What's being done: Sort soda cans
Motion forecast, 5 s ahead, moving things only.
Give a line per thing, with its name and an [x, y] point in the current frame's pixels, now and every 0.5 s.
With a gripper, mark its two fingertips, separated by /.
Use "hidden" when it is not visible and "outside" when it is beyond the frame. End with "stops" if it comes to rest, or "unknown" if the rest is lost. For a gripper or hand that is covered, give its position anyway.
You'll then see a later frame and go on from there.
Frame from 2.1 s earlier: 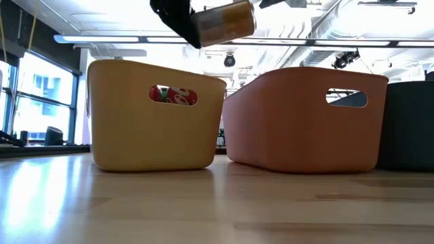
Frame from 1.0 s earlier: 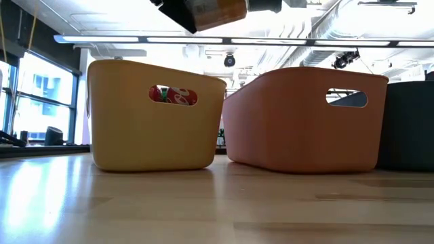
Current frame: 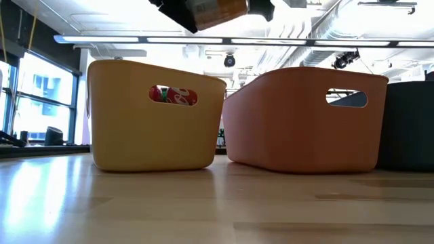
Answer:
orange and white soda can: [216, 8] [213, 11] [225, 0] [248, 0] hidden hidden hidden [216, 20] [227, 19] [229, 23] [231, 39]
robot's left gripper: [199, 29]/[198, 30] [197, 33]/[195, 34] [200, 27]/[203, 22] [199, 4]/outside outside outside outside [219, 23]/[224, 6] [235, 9]/[239, 2] [235, 13]/[240, 8] [236, 36]/[241, 33]
robot's right gripper: outside/[227, 18] outside/[224, 19] outside/[241, 5] outside outside outside outside outside outside outside outside/[262, 8]

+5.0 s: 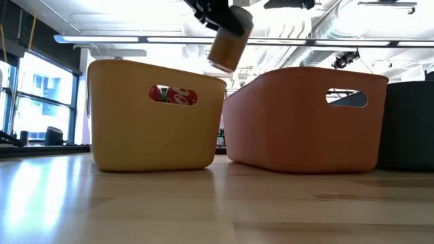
orange and white soda can: [231, 39] [238, 41] [245, 43] [248, 37] [306, 53] [339, 84] [338, 105] hidden hidden hidden hidden
robot's left gripper: [236, 36]/[241, 33] [254, 34]/[259, 32] [255, 35]/[260, 32] [253, 32]/[260, 25] [216, 28]/[222, 17] [190, 21]/[199, 2] [180, 16]/outside [180, 15]/outside [162, 7]/outside [56, 17]/outside outside
robot's right gripper: outside/[262, 8] [249, 15]/[259, 31] [248, 26]/[256, 37] [250, 15]/[258, 27] [295, 33]/[303, 41] [346, 66]/[357, 69] [341, 108]/[356, 111] [336, 110]/[360, 115] [329, 71]/[350, 77] [307, 33]/[326, 46] [304, 34]/[323, 47]

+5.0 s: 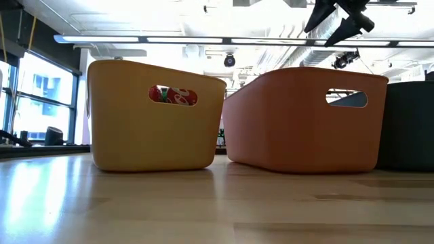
orange and white soda can: hidden hidden [0, 110] [1, 111] [2, 47] [135, 6] hidden [225, 5] [218, 9] [225, 7] [241, 8]
robot's left gripper: outside outside outside [16, 95]/outside outside [116, 2]/outside outside outside outside outside outside
robot's right gripper: [304, 34]/[323, 47] [304, 33]/[322, 48] [303, 33]/[322, 48] [303, 33]/[322, 48] [303, 25]/[320, 42] outside outside outside/[234, 14] outside/[232, 5] [208, 1]/[218, 35] outside/[223, 22]

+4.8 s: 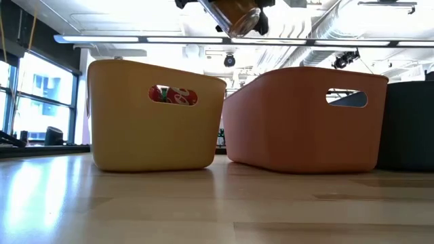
orange and white soda can: [229, 8] [258, 8] hidden hidden hidden [200, 2] [240, 8] [266, 21] [267, 39] [264, 46] [279, 47]
robot's left gripper: outside [176, 3]/outside outside outside outside outside outside [277, 21]/[285, 1] [273, 37]/[282, 23] [272, 42]/[282, 30] [273, 41]/[282, 29]
robot's right gripper: [209, 0]/[217, 27] [245, 8]/[252, 29] outside outside outside outside outside outside/[276, 0] [254, 10]/[272, 33] [249, 27]/[271, 48] [255, 33]/[273, 49]

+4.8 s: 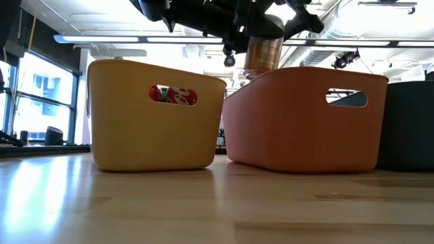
orange and white soda can: [264, 48] [301, 46] [358, 51] hidden hidden hidden hidden hidden hidden hidden hidden
robot's left gripper: [273, 41]/[282, 28] [270, 34]/[282, 12] [232, 23]/[237, 1] [185, 8]/outside [169, 9]/outside [164, 8]/outside outside [150, 24]/outside outside [95, 25]/[95, 25] [38, 95]/[38, 95]
robot's right gripper: [252, 30]/[270, 47] [275, 32]/[290, 45] [350, 29]/[367, 38] [371, 82]/[390, 90] [363, 103]/[381, 111] [364, 102]/[391, 112] [372, 89]/[399, 95] [347, 34]/[369, 46] [259, 6]/[260, 7] [219, 71]/[219, 71] [214, 79]/[214, 79]

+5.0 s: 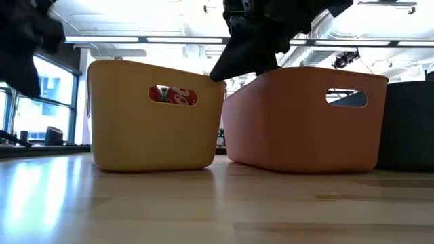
robot's left gripper: [38, 95]/[38, 95] [67, 148]/[67, 148] [80, 152]/[80, 152] [90, 149]/[90, 149] [99, 141]/[99, 141] [119, 127]/[119, 127] [131, 111]/[131, 111] [114, 106]/[114, 106] [114, 116]/[114, 116] [136, 106]/[136, 106] [164, 86]/[164, 86]
robot's right gripper: [214, 79]/[214, 79] [220, 87]/[220, 87] [223, 94]/[223, 94] [213, 91]/[213, 91] [199, 76]/[199, 76] [198, 75]/[198, 75] [198, 75]/[198, 75] [198, 76]/[198, 76] [197, 79]/[197, 79] [193, 73]/[193, 73] [193, 45]/[193, 45]

